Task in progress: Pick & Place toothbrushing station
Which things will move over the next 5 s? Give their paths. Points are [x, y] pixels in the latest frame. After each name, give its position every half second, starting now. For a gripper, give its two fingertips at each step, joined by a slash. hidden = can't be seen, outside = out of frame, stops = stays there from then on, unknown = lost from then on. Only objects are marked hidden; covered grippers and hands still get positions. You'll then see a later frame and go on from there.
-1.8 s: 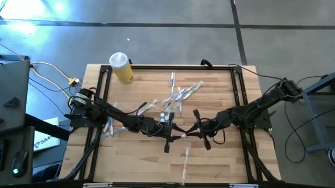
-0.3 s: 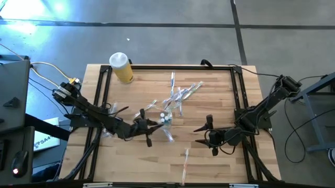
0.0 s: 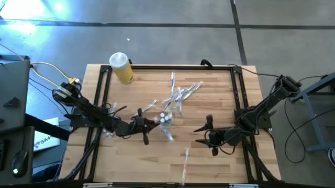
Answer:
wrapped green toothbrush: [146, 109] [146, 109] [146, 109] [146, 109] [146, 109] [146, 109] [146, 109] [145, 109] hidden hidden [150, 139]
robot's left gripper: [160, 123]/[160, 123] [162, 127]/[162, 128] [161, 125]/[162, 130] [152, 114]/[154, 120] [138, 108]/[141, 112] [142, 105]/[145, 109] [143, 108]/[145, 112] [143, 108]/[143, 109] [142, 99]/[142, 99] [142, 103]/[143, 103] [149, 130]/[149, 130]
robot's right gripper: [195, 140]/[193, 132] [192, 134]/[191, 126] [191, 134]/[191, 126] [192, 133]/[191, 125] [192, 133]/[191, 125] [190, 132]/[190, 124] [189, 134]/[188, 126] [187, 136]/[186, 129] [187, 141]/[186, 134] [188, 144]/[186, 136] [184, 145]/[182, 138]

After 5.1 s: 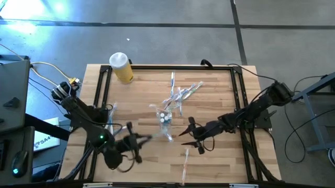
wrapped green toothbrush: [150, 139] [168, 143] [178, 139] [180, 135] [179, 133] [177, 128] [171, 124] [170, 124] [170, 124] [170, 124] [173, 126]
robot's left gripper: [153, 137]/[153, 137] [168, 152]/[168, 152] [178, 139]/[178, 139] [180, 135]/[180, 136] [180, 130]/[180, 136] [177, 123]/[178, 132] [173, 122]/[174, 132] stops
robot's right gripper: [181, 144]/[179, 137] [186, 153]/[182, 144] [183, 148]/[180, 139] [178, 139]/[178, 137] [178, 137]/[178, 136] [175, 128]/[175, 127] [171, 122]/[171, 122] [171, 124]/[171, 123] [170, 123]/[170, 121] [171, 122]/[171, 122] [173, 127]/[173, 126]

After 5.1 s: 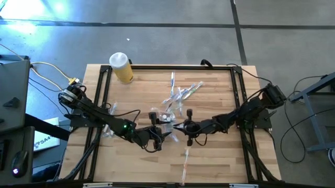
robot's left gripper: [170, 122]/[172, 131] [167, 122]/[169, 131] [163, 121]/[164, 130] [164, 127]/[165, 136] [163, 126]/[164, 135] [163, 126]/[164, 135] [162, 126]/[164, 135] [157, 123]/[160, 132] [132, 126]/[136, 133] [110, 118]/[117, 122] [109, 111]/[115, 116]
robot's right gripper: [173, 127]/[173, 126] [174, 126]/[174, 125] [177, 134]/[177, 133] [174, 130]/[174, 129] [174, 127]/[174, 126] [176, 128]/[175, 126] [175, 131]/[174, 123] [176, 127]/[176, 118] [183, 126]/[184, 117] stops

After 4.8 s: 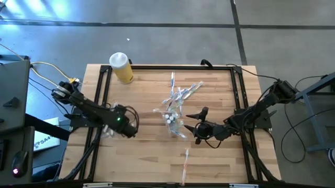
wrapped white and blue toothbrush: [109, 119] [109, 119] [109, 119] [110, 120] [122, 115] [137, 109] [158, 116] [169, 132] [175, 135] stops
robot's left gripper: [110, 115]/[117, 119] [112, 111]/[118, 117] [110, 112]/[116, 117] [115, 114]/[116, 114] [128, 106]/[128, 106] [144, 94]/[144, 94] [167, 115]/[167, 115] [172, 134]/[172, 134] [180, 136]/[179, 136] [180, 135]/[180, 135] [180, 133]/[180, 133]
robot's right gripper: [184, 125]/[186, 116] [184, 126]/[186, 117] [184, 126]/[186, 117] [185, 126]/[186, 117] [187, 120]/[191, 112] [197, 110]/[203, 104] [195, 125]/[198, 116] [189, 136]/[188, 125] [186, 137]/[183, 126] [177, 140]/[175, 129] [176, 137]/[174, 130]

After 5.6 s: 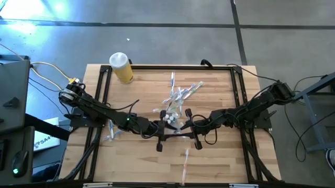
robot's left gripper: [180, 131]/[180, 135] [179, 127]/[178, 137] [168, 120]/[170, 129] [159, 121]/[162, 129] [157, 121]/[159, 130] [156, 122]/[158, 131] [155, 123]/[157, 131] [120, 123]/[127, 126] [105, 126]/[112, 127] [107, 130]/[114, 130] [110, 128]/[114, 128]
robot's right gripper: [175, 135]/[174, 133] [181, 136]/[181, 135] [182, 134]/[182, 132] [172, 132]/[172, 131] [168, 126]/[168, 124] [168, 128]/[168, 124] [172, 129]/[171, 119] [182, 136]/[180, 124] [183, 138]/[180, 127] [184, 141]/[181, 130] [184, 141]/[181, 130]

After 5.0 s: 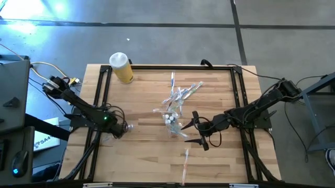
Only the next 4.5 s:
wrapped blue toothbrush: hidden [131, 109] [141, 113] [156, 121] [172, 129] [179, 132] [181, 132] [193, 135] [203, 129] [193, 129]
wrapped light blue toothbrush: [118, 132] [123, 130] stops
robot's left gripper: [110, 128]/[114, 128] [123, 118]/[124, 119] [139, 113]/[140, 114] [162, 133]/[163, 135] [176, 131]/[176, 133] [176, 132]/[176, 133] [176, 130]/[176, 135] [175, 129]/[175, 138] [168, 126]/[169, 135] [168, 125]/[169, 135]
robot's right gripper: [184, 141]/[181, 130] [184, 141]/[181, 130] [184, 141]/[180, 129] [183, 139]/[180, 126] [182, 139]/[179, 127] [181, 136]/[180, 131] [180, 134]/[180, 134] [190, 135]/[190, 135] [195, 129]/[195, 129] [182, 131]/[182, 131]

